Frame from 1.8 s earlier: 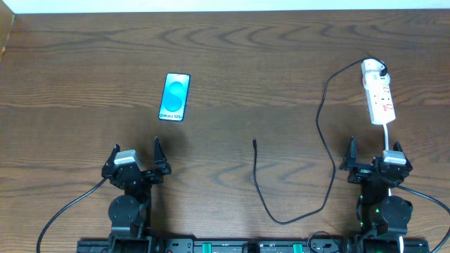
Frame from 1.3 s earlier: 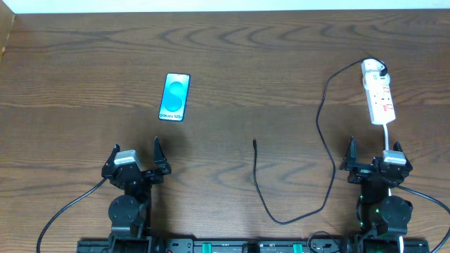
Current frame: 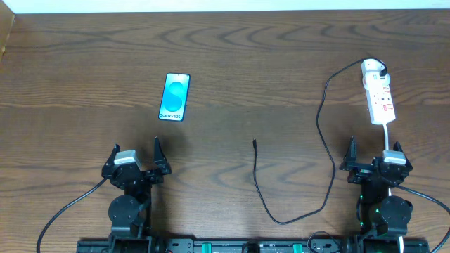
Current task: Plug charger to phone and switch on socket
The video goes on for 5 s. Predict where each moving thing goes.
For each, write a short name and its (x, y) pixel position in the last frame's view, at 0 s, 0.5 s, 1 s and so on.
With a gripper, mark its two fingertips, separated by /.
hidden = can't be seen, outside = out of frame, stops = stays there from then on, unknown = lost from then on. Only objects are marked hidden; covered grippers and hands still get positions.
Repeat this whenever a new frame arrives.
left gripper: (117, 145)/(156, 136) (117, 145)/(156, 136) (117, 145)/(156, 136) (117, 145)/(156, 136) (117, 145)/(156, 136) (117, 145)/(156, 136) (117, 145)/(156, 136) (114, 140)/(155, 131) (110, 134)/(154, 125) (107, 128)/(152, 118) (109, 108)/(156, 102)

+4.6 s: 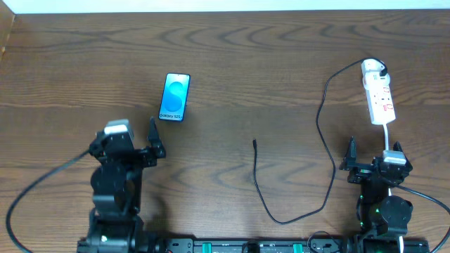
left gripper: (106, 126)/(152, 117) (110, 104)/(157, 98) (116, 89)/(164, 87) (131, 86)/(176, 85) (139, 80)/(182, 81) (140, 71)/(183, 73) (146, 74)/(186, 76) (153, 82)/(191, 83) (156, 86)/(193, 88) stops

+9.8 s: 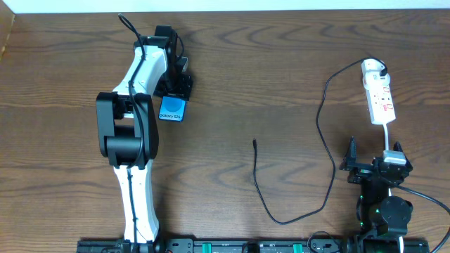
blue-screen smartphone: (174, 97) (174, 97) (174, 97) (174, 97) (173, 91) (184, 86) (209, 86) (221, 81) (227, 74) (231, 70) (231, 70)
left gripper: (162, 89)/(188, 92) (162, 89)/(188, 92) (162, 89)/(188, 92) (162, 88)/(188, 92) (161, 82)/(187, 85) (172, 80)/(197, 79) (199, 88)/(219, 75) (216, 92)/(229, 67) (225, 89)/(232, 58) (231, 86)/(234, 53) (231, 86)/(234, 53)

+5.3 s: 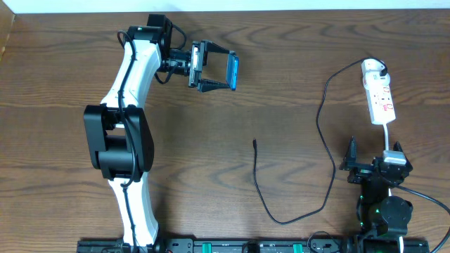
blue-screen smartphone: (231, 70) (231, 70) (231, 71) (225, 76) (213, 83) (209, 84) (209, 84) (209, 84) (209, 84) (216, 88) (230, 91)
left gripper: (231, 86)/(234, 53) (231, 86)/(234, 53) (231, 87)/(234, 53) (223, 92)/(232, 61) (209, 98)/(224, 70) (205, 100)/(221, 73) (205, 100)/(221, 73) (205, 100)/(221, 73) (205, 100)/(221, 73) (211, 102)/(224, 75) (225, 105)/(237, 77)
right gripper: (352, 136)/(397, 142) (352, 136)/(397, 142) (352, 136)/(397, 142) (352, 136)/(397, 142) (352, 136)/(397, 142) (353, 136)/(398, 141) (356, 131)/(405, 135) (352, 104)/(397, 103) (310, 93)/(318, 88) (278, 90)/(277, 85) (259, 91)/(259, 86)

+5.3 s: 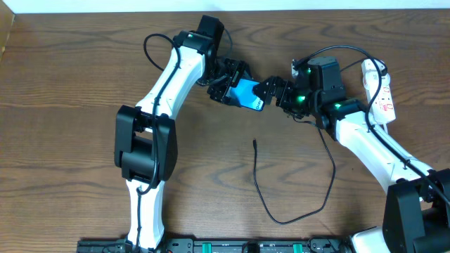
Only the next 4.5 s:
blue-screen smartphone: (241, 92) (251, 95) (251, 95) (255, 97) (258, 89) (260, 76) (261, 64) (258, 61) (256, 59) (255, 58)
left gripper: (238, 106)/(250, 78) (247, 109)/(261, 81) (247, 109)/(261, 80) (246, 110)/(261, 79) (241, 102)/(257, 67) (237, 91)/(252, 53) (232, 81)/(247, 39) (231, 74)/(245, 39) (234, 71)/(247, 42) (235, 71)/(247, 42)
right gripper: (255, 94)/(254, 89) (252, 97)/(252, 91) (256, 99)/(255, 94) (259, 100)/(259, 96) (262, 92)/(262, 87) (267, 81)/(266, 75) (272, 70)/(271, 63) (266, 66)/(265, 59) (262, 64)/(259, 57) (260, 62)/(258, 55)

